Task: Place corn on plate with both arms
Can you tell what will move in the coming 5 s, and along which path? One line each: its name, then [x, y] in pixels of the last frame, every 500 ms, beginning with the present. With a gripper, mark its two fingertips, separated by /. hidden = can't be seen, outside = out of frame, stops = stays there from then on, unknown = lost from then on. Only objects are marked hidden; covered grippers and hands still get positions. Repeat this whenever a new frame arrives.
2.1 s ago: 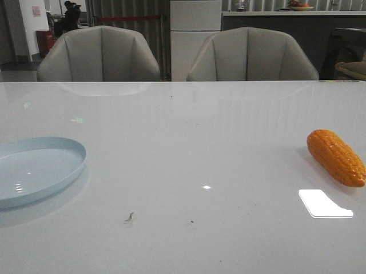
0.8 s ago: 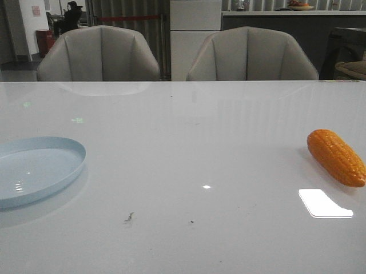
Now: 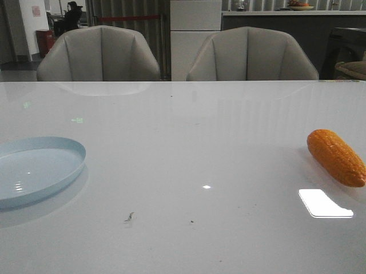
light blue plate: [19, 172] [19, 172] [19, 172] [19, 172] [19, 172] [19, 172] [21, 171] [36, 151] [83, 100] [124, 126] [159, 150]
robot's left gripper: outside outside outside outside outside outside outside outside [37, 103]/[44, 100] [111, 105]/[118, 103] [111, 156]/[118, 156]

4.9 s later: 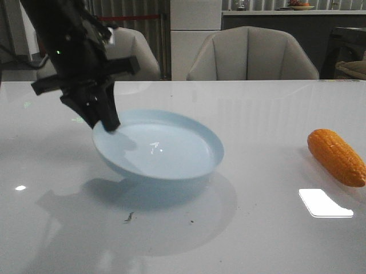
light blue plate: [158, 146] [166, 165] [172, 180] stops
orange corn cob: [337, 158] [337, 158] [337, 158] [337, 158] [337, 158] [337, 158] [338, 158] [341, 158] [344, 159] [331, 143] [288, 148]
robot's left gripper: [108, 137]/[115, 136] [120, 178]/[126, 177] [115, 144]/[136, 145] [116, 57]/[135, 57] outside outside outside stops
robot's right gripper: outside outside outside outside outside outside [346, 94]/outside [326, 145]/[359, 146] [322, 165]/[355, 166] [318, 161]/[342, 159] [227, 118]/[241, 112]

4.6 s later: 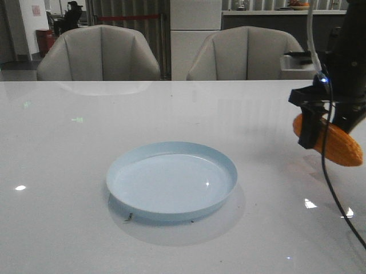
orange corn cob: [328, 140] [279, 150] [230, 160] [181, 169] stops
robot's right gripper: [306, 150]/[329, 148] [210, 122]/[224, 116] [171, 173]/[186, 162] [162, 182]/[178, 169] [133, 96]/[152, 89] outside/[223, 0] outside outside outside stops

